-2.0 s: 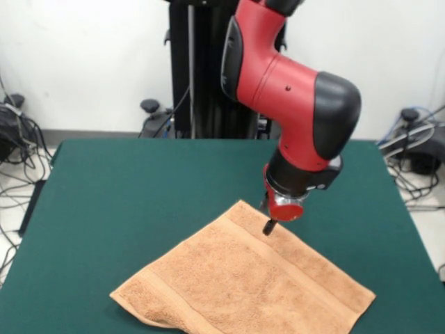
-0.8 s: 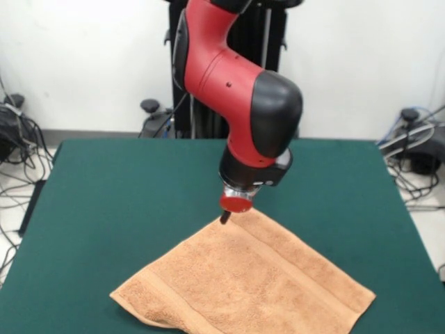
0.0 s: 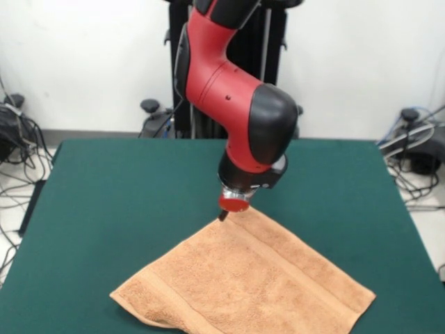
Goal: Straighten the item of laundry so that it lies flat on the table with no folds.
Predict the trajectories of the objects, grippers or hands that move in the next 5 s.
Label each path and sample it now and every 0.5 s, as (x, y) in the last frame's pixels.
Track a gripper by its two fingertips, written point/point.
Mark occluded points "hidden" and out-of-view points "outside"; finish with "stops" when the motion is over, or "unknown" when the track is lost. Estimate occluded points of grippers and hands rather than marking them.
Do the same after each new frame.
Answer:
gripper: (218, 215)/(219, 197) (230, 215)/(229, 197) (234, 215)/(233, 197) (231, 215)/(231, 198) (231, 218)/(230, 200) (230, 219)/(229, 201) (229, 220)/(229, 201) (229, 220)/(229, 201) (230, 220)/(229, 202) (229, 219)/(228, 206) (229, 217)/(229, 217)

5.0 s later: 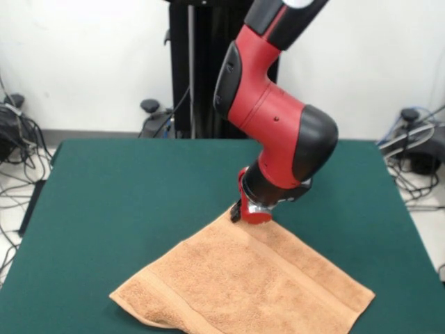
gripper: (229, 217)/(229, 217) (229, 217)/(229, 217) (231, 204)/(231, 204) (219, 185)/(219, 185) (218, 186)/(218, 186) (224, 187)/(224, 187) (221, 186)/(221, 186) (223, 187)/(223, 186) (228, 195)/(228, 177) (228, 198)/(228, 180) (230, 208)/(229, 190)

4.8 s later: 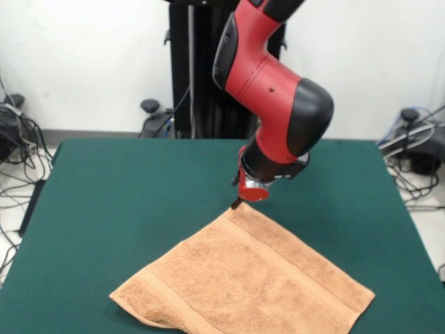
gripper: (229, 204)/(229, 186) (232, 215)/(231, 197) (231, 216)/(230, 199) (231, 216)/(230, 198) (230, 202)/(230, 185) (231, 201)/(231, 183) (233, 205)/(232, 188) (232, 211)/(231, 193) stops

